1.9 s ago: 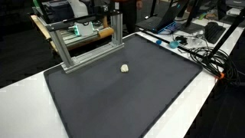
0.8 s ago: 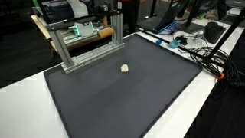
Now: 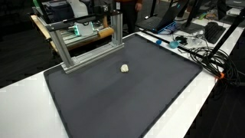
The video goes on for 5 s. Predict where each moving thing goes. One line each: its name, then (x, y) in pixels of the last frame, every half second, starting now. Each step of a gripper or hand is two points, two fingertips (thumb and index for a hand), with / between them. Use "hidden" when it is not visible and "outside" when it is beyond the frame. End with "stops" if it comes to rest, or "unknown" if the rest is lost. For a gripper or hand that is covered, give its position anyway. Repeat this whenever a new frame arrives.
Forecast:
gripper: outside (102, 4)/(112, 2) (101, 4)/(112, 1) (95, 2)/(108, 0) (95, 2)/(108, 0) (97, 2)/(110, 1) (97, 3)/(110, 2) (97, 5)/(110, 3) (97, 7)/(109, 5) (96, 3)/(109, 1) (99, 6)/(111, 4)

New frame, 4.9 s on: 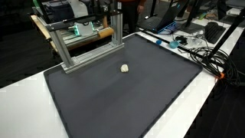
wooden roller with handle: (105, 29) (106, 29) (106, 29) (106, 29) (106, 29) (106, 29) (106, 29) (106, 29) (106, 29) (109, 28) (118, 29)
gripper: (99, 6)/(111, 3) (100, 4)/(113, 2) (104, 7)/(115, 5) (100, 7)/(112, 5) (97, 10)/(108, 8) (99, 10)/(106, 9) (97, 10)/(107, 8) (100, 10)/(106, 9) (101, 10)/(107, 8) (102, 7)/(108, 6) (112, 1)/(118, 1)

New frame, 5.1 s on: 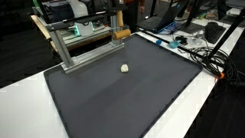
wooden roller with handle: (121, 29) (124, 40) (126, 50) (127, 57) (125, 58) (122, 55) (122, 56) (122, 56) (125, 57) (124, 60) (123, 61)
human hand: (140, 11)/(142, 13) (142, 13)/(143, 15) (143, 14)/(145, 17) (145, 15)/(146, 18) stops
gripper: (115, 3)/(121, 3) (120, 16)/(126, 15) (122, 25)/(129, 24) (125, 43)/(132, 42) (123, 38)/(130, 35) (118, 36)/(126, 34) (113, 34)/(121, 33) (117, 38)/(125, 36) (121, 40)/(128, 38) (120, 43)/(128, 41) (120, 45)/(127, 43)

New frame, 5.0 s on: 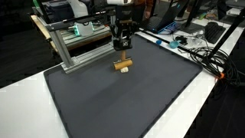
wooden roller with handle: (123, 61) (123, 61) (123, 61) (125, 62) (127, 64) (130, 66) (134, 69) (138, 71) (132, 66) (124, 65) (121, 60)
gripper: (120, 45)/(127, 43) (120, 45)/(127, 44) (121, 46)/(128, 44) (122, 46)/(130, 45) (124, 48)/(132, 46) (127, 51)/(135, 49) (129, 54)/(137, 53) (133, 55)/(142, 53) (127, 46)/(136, 44) (122, 48)/(129, 47) (119, 47)/(126, 45)

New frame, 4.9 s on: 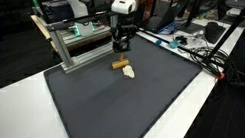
wooden roller with handle: (121, 62) (125, 52) (132, 41) (134, 44) (135, 48) (131, 60) (128, 63) (128, 65) (125, 67) (125, 66) (127, 66)
gripper: (119, 47)/(126, 46) (122, 33)/(128, 31) (132, 21)/(136, 18) (137, 28)/(139, 24) (138, 29)/(139, 25) (132, 44)/(130, 39) (129, 46)/(125, 40) (131, 52)/(127, 46) (124, 52)/(120, 47) (125, 52)/(122, 46) (129, 51)/(125, 46)

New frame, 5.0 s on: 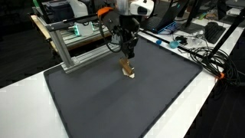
wooden roller with handle: (127, 66) (127, 66) (130, 65) (134, 64) (135, 62) (136, 65) (132, 69) (124, 70) (117, 70) (117, 63) (122, 49)
gripper: (129, 51)/(125, 46) (129, 53)/(125, 48) (130, 52)/(127, 47) (133, 53)/(130, 48) (133, 49)/(129, 44) (134, 49)/(131, 44) (128, 54)/(126, 49) (124, 54)/(122, 49) (115, 56)/(115, 51) (120, 48)/(119, 43) (120, 30)/(120, 26)

